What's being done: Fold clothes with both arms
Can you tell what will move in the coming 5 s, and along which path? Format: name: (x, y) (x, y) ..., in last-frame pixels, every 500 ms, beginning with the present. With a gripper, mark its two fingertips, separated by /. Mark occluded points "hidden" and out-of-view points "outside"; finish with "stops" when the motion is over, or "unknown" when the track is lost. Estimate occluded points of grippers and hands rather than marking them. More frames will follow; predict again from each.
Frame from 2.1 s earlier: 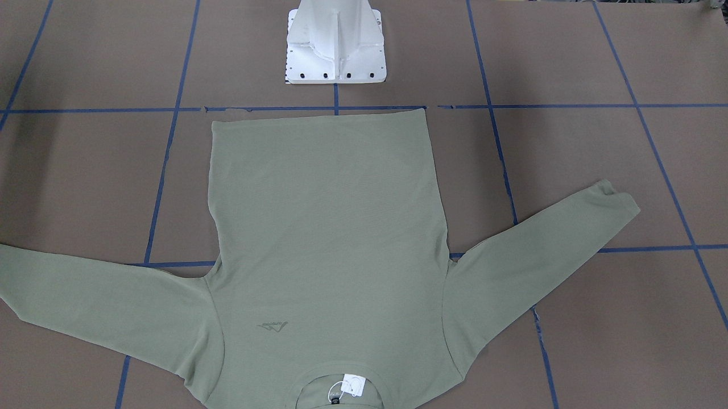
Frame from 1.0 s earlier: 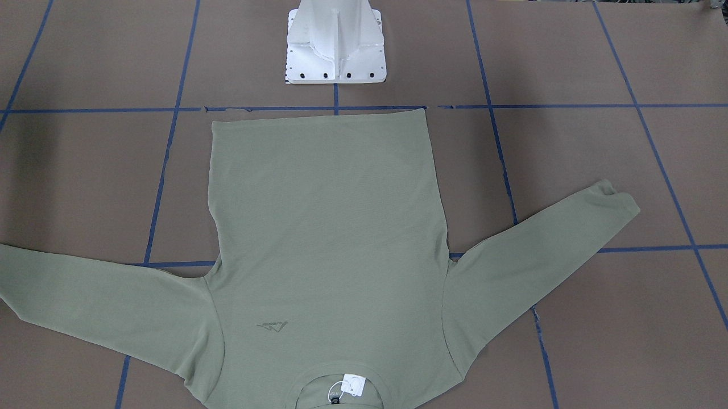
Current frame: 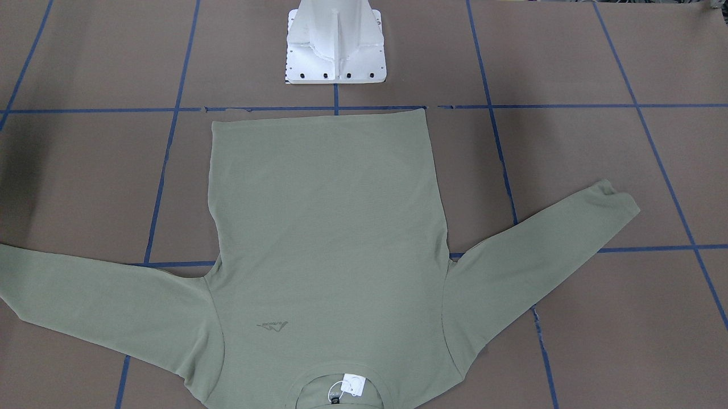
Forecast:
robot's right gripper: outside outside outside outside outside outside outside outside outside outside (75, 268)/(74, 268)

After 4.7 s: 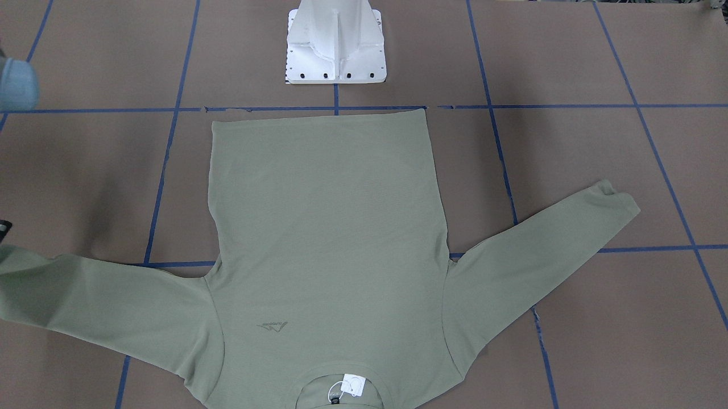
green long-sleeved shirt: (322, 275) (335, 273) (348, 271) (355, 270) stops
robot's left gripper: outside outside outside outside outside outside outside (702, 187)/(660, 175) (660, 191)/(625, 178) (645, 201)/(617, 191) (631, 199)/(608, 192)
robot's right gripper: outside (168, 271)/(167, 271) (335, 289)/(335, 289) (387, 272)/(386, 272) (431, 266)/(412, 263) (447, 277)/(395, 270) (358, 287)/(300, 291) (212, 268)/(152, 281) (181, 250)/(121, 263) stops

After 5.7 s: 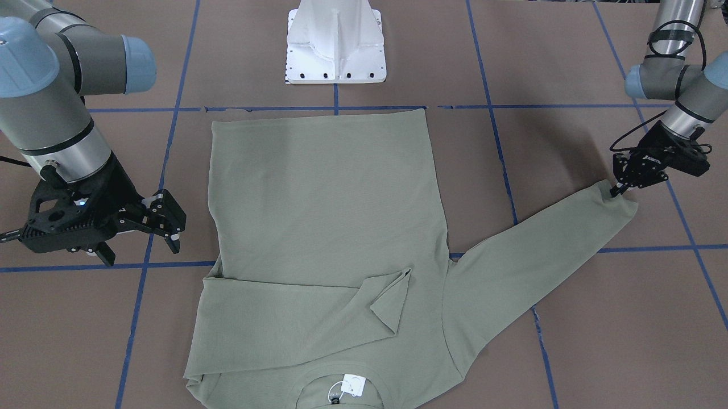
green long-sleeved shirt: (355, 270) (349, 270) (343, 270) (337, 269) (334, 269) stops
robot's left gripper: (612, 196)/(612, 196) (586, 211)/(585, 211) (514, 240)/(513, 240) (380, 273)/(379, 273) (285, 286)/(284, 286) (241, 282)/(240, 282) (242, 270)/(208, 265) (335, 242)/(286, 231) (443, 178)/(400, 163) (461, 132)/(424, 123) (442, 111)/(420, 108)
robot's right gripper: (176, 251)/(116, 263) (169, 251)/(109, 262) (129, 255)/(67, 267) (47, 252)/outside (24, 249)/outside (21, 247)/outside (26, 249)/outside (109, 240)/(54, 250) (213, 173)/(169, 178) (233, 122)/(196, 126) (229, 118)/(195, 122)

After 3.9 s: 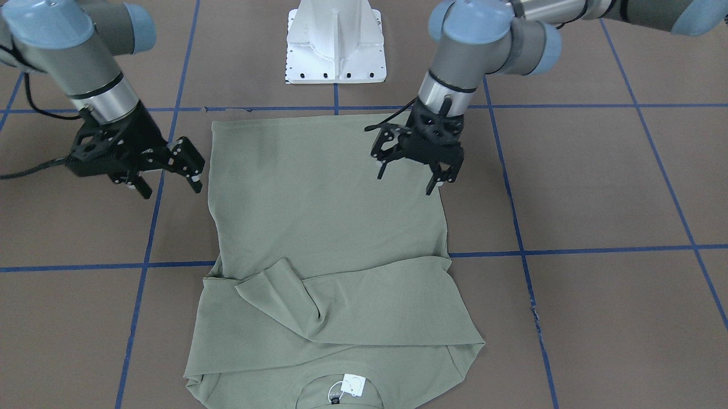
robot's left gripper: (425, 193)/(382, 178) (463, 138)/(424, 128) (447, 113)/(421, 109) (430, 109)/(412, 107) (421, 112)/(405, 111) (424, 113)/(408, 112) (423, 114)/(411, 114) (416, 113)/(415, 113) (406, 104)/(405, 104) stops
robot's right gripper: (199, 191)/(153, 196) (234, 127)/(196, 130) (229, 117)/(195, 121) (230, 121)/(195, 124) (230, 121)/(195, 124) (230, 121)/(195, 124) (230, 121)/(195, 124) (229, 123)/(195, 126) (226, 128)/(196, 129) (226, 134)/(200, 131) (229, 131)/(206, 129)

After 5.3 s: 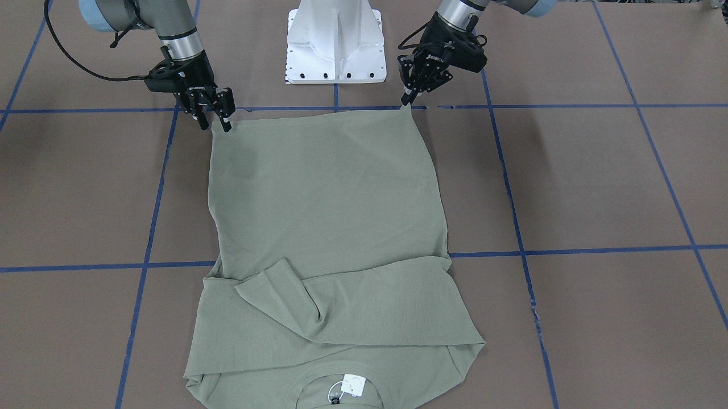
green long-sleeved shirt: (330, 267) (329, 262) (329, 256) (328, 251) (326, 247) (329, 270) (330, 280) stops
robot's left gripper: (404, 106)/(404, 106) (405, 106)/(404, 106) (406, 101)/(405, 101) (424, 26)/(423, 26) (419, 95)/(418, 95) (458, 214)/(458, 214) (479, 278)/(478, 278) (465, 301)/(464, 301) (458, 295)/(456, 295) (489, 273)/(452, 266) (468, 230)/(432, 220)
robot's right gripper: (228, 132)/(207, 130) (224, 131)/(217, 131) (222, 112)/(221, 112) (200, 56)/(199, 56) (220, 103)/(219, 103) (202, 208)/(200, 208) (186, 319)/(184, 318) (200, 334)/(198, 334) (210, 329)/(201, 327) (193, 324)/(148, 320) (193, 315)/(140, 313)

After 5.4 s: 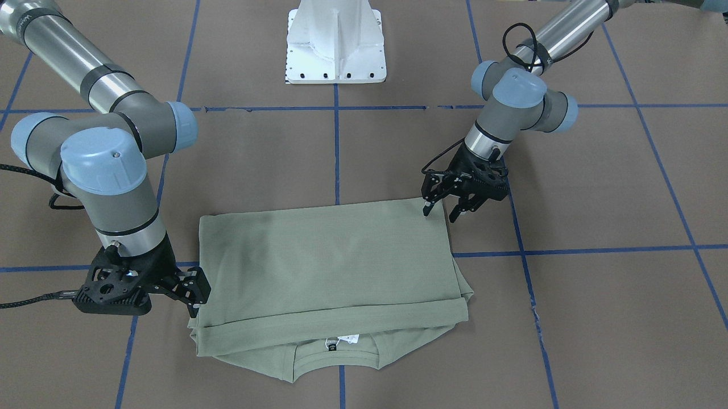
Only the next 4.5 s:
green long-sleeved shirt: (331, 283) (331, 283) (331, 283) (351, 284) (376, 284) (402, 288) (427, 299) (453, 311) (460, 314) (460, 314)
robot's left gripper: (449, 221)/(425, 215) (446, 217)/(424, 211) (439, 212)/(429, 210) (430, 208)/(429, 207) (457, 213)/(457, 212) (547, 281)/(546, 281) (592, 351)/(591, 351) (611, 369)/(597, 366) (607, 341)/(555, 329) (602, 331)/(551, 317)
robot's right gripper: (194, 314)/(141, 312) (194, 314)/(141, 312) (193, 315)/(140, 312) (193, 315)/(141, 312) (195, 314)/(142, 312) (197, 313)/(144, 311) (199, 313)/(147, 311) (236, 306)/(184, 305) (330, 305)/(281, 304) (365, 301)/(323, 301)

